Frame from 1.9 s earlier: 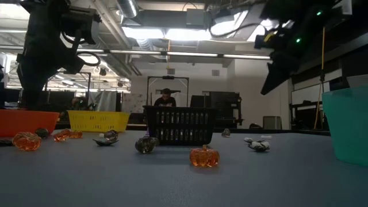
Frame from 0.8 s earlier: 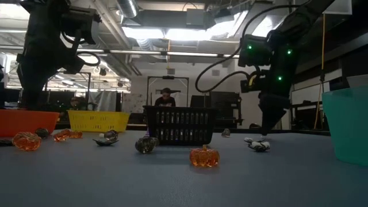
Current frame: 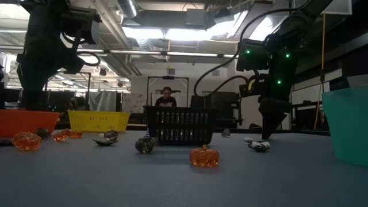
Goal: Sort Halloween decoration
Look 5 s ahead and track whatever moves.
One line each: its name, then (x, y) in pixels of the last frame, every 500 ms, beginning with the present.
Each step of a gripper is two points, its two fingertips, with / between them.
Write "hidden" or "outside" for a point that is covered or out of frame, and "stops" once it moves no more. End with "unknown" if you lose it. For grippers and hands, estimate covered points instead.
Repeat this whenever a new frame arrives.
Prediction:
small white bone: (266, 137) (266, 137) (266, 137) (259, 131) (255, 122) (264, 101) hidden hidden hidden hidden hidden
robot's left gripper: (30, 102)/(32, 101) (30, 102)/(32, 101) (30, 102)/(32, 101) (30, 102)/(32, 101) (30, 102)/(32, 101) (30, 102)/(32, 101) (30, 102)/(32, 101) (30, 102)/(32, 101) (30, 102)/(32, 101) (30, 102)/(32, 101) (54, 101)/(57, 98)
robot's right gripper: (264, 137)/(265, 135) (265, 136)/(265, 136) (264, 136)/(264, 136) (262, 131)/(262, 131) (253, 119)/(253, 119) (269, 86)/(268, 86) (350, 68)/(348, 69) outside outside outside outside

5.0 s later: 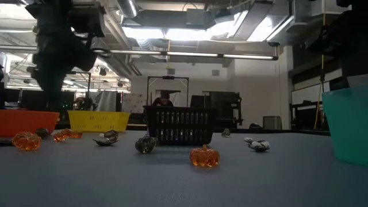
robot's left gripper: (54, 101)/(57, 98) (134, 70)/(137, 62) (162, 77)/(165, 71) (155, 114)/(157, 114) (152, 119)/(154, 120) (145, 126)/(147, 127) (147, 132)/(149, 134) stops

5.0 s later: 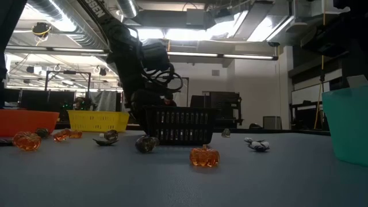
small purple decoration: (148, 133) (148, 133) (148, 133) (148, 133) (148, 133) (148, 133) (148, 133) (148, 133) (148, 133) hidden (135, 93)
robot's left gripper: (148, 132)/(148, 133) (150, 125)/(151, 125) (151, 124)/(152, 124) (150, 123)/(152, 124) (150, 124)/(152, 124) (150, 124)/(152, 124) (151, 128)/(152, 129) (151, 128)/(151, 128) (151, 128)/(151, 128) (151, 122)/(151, 122) (145, 97)/(145, 97)
robot's right gripper: outside outside outside outside outside outside outside outside outside outside outside/(355, 75)

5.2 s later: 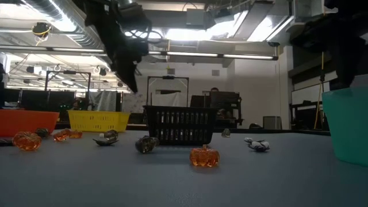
small purple decoration: (135, 93) (118, 94) (105, 96) hidden hidden hidden hidden hidden hidden hidden hidden
robot's left gripper: (135, 90)/(135, 90) (110, 93)/(110, 93) (108, 93)/(108, 93) (106, 93)/(107, 94) (108, 92)/(109, 94) stops
robot's right gripper: outside/(342, 75) (360, 69)/(327, 75) (360, 69)/(327, 75) (359, 69)/(326, 75) (282, 68)/(268, 68) (258, 92)/(246, 91) (252, 114)/(237, 109) (255, 137)/(240, 132) (255, 138)/(239, 133) (256, 139)/(242, 134) (252, 138)/(249, 137)

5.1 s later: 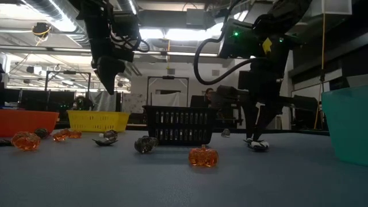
small white skull: (250, 140) (250, 140) (252, 120) (290, 82) hidden hidden hidden hidden hidden hidden hidden
robot's left gripper: (111, 92)/(112, 93) (111, 92)/(112, 93) (111, 92)/(112, 93) (111, 92)/(112, 93) (111, 92)/(112, 93) (111, 92)/(112, 93) (111, 92)/(112, 93) (116, 91)/(118, 92) (128, 88)/(129, 88) (128, 83)/(126, 82) (127, 83)/(125, 81)
robot's right gripper: (252, 138)/(249, 137) (252, 137)/(249, 136) (255, 115)/(252, 114) (299, 77)/(294, 78) outside outside outside outside outside/(365, 65) outside/(360, 70) (341, 76)/(313, 77)

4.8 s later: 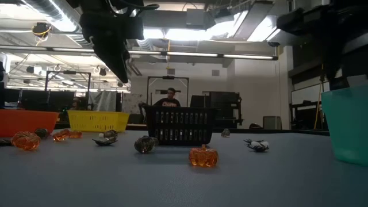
robot's left gripper: (127, 82)/(125, 81) (128, 83)/(125, 81) (126, 96)/(122, 94) (116, 124)/(111, 125) (114, 127)/(109, 129) (115, 128)/(110, 129) (111, 134)/(106, 136) (111, 135)/(107, 136) (110, 135)/(107, 136) stops
robot's right gripper: (362, 71)/(326, 73) (309, 80)/(291, 81) (306, 89)/(292, 88) (298, 105)/(287, 103) (286, 104)/(276, 102) stops

